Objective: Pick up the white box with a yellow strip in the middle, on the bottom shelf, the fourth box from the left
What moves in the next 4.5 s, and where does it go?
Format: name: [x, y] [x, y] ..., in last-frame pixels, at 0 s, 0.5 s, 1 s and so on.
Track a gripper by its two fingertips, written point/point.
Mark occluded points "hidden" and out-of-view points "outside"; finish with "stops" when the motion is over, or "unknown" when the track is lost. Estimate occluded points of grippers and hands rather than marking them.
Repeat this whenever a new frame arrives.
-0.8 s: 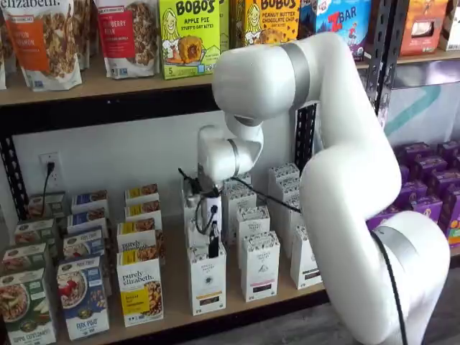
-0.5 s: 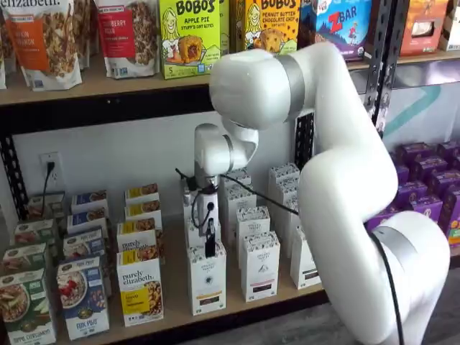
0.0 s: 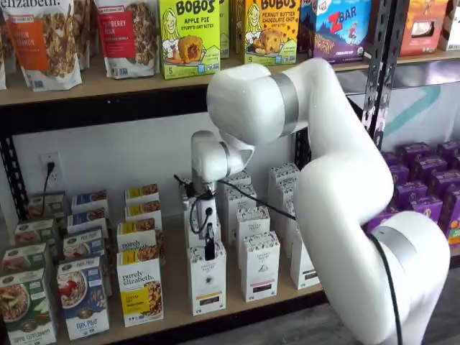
white box with yellow strip: [207, 279] [207, 279] [207, 279] [207, 279] [207, 279] [207, 279] [209, 284] [211, 290] [215, 290] [221, 285]
gripper: [209, 256]/[203, 238] [210, 260]/[204, 241] [210, 265]/[204, 246] [210, 268]/[205, 250] [211, 267]/[207, 252] [212, 266]/[209, 254] [213, 268]/[210, 256] [216, 275]/[212, 263] [221, 274]/[216, 261] [227, 269]/[223, 256]

